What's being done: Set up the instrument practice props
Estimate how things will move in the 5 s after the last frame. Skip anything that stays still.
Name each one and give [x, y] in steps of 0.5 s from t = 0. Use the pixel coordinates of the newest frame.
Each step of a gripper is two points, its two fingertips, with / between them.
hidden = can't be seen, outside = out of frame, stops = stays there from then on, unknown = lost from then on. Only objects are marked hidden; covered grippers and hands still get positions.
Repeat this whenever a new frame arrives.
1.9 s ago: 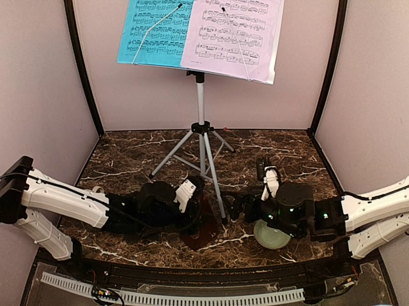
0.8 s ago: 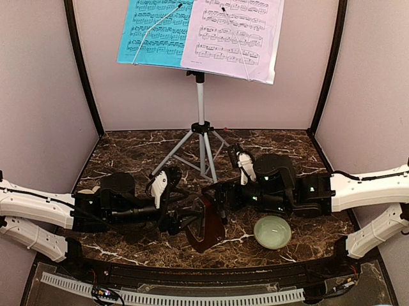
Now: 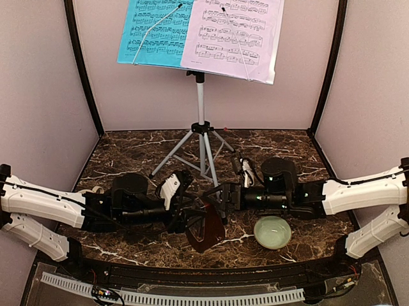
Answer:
clear plastic metronome cover: [197, 221] [197, 221] [197, 221] [197, 221] [196, 221] [188, 225] [167, 210] [153, 212] [149, 216] [153, 212] [153, 211]
robot's left gripper: [196, 198]/[206, 213] [197, 199]/[206, 213] [198, 200]/[205, 212] [197, 200]/[204, 213] [197, 200]/[203, 213] [190, 207]/[195, 220] [168, 178]/[177, 185] [153, 198]/[162, 203] [152, 197]/[163, 202] [152, 188]/[168, 194] [163, 191]/[171, 199]
robot's right gripper: [204, 196]/[220, 196] [205, 197]/[219, 199] [204, 198]/[217, 202] [205, 199]/[217, 201] [205, 200]/[217, 200] [205, 199]/[217, 199] [201, 196]/[215, 195] [198, 196]/[214, 194] [198, 197]/[215, 193] [201, 199]/[219, 194] [212, 198]/[227, 194]

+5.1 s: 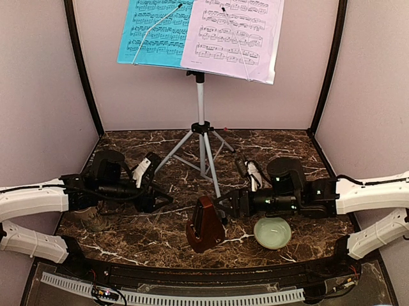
brown wooden metronome: [205, 226] [205, 226] [201, 218] [198, 214] [195, 209] stops
robot's left gripper: [164, 191]/[172, 199] [166, 191]/[173, 197] [164, 188]/[172, 195] [163, 187]/[171, 194] [163, 196]/[171, 202] [164, 205]/[170, 209] [174, 216]/[179, 220] [176, 216]/[181, 219] [174, 208]/[180, 213] stops
robot's right gripper: [215, 204]/[228, 200] [225, 238]/[229, 237] [214, 228]/[217, 227] [214, 217]/[218, 216] [208, 211]/[212, 211] [206, 202]/[216, 200] [203, 217]/[221, 210] [196, 215]/[219, 206] [189, 209]/[212, 201] [192, 205]/[213, 199] [192, 199]/[210, 195]

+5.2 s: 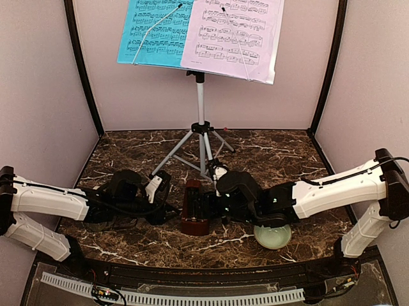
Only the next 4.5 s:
robot's left gripper: [173, 208]/[179, 213] [173, 208]/[179, 213] [173, 209]/[179, 213] [173, 208]/[179, 213] [172, 206]/[179, 210] [167, 202]/[175, 207] [131, 161]/[146, 160] [127, 135]/[146, 133] [122, 144]/[138, 135] [119, 168]/[134, 158]
robot's right gripper: [194, 198]/[210, 195] [197, 200]/[211, 197] [195, 207]/[215, 202] [183, 200]/[209, 194] [192, 198]/[217, 194] [223, 202]/[247, 199] [242, 184]/[266, 187] [268, 139]/[289, 145] [273, 140]/[292, 148] [272, 164]/[291, 171]

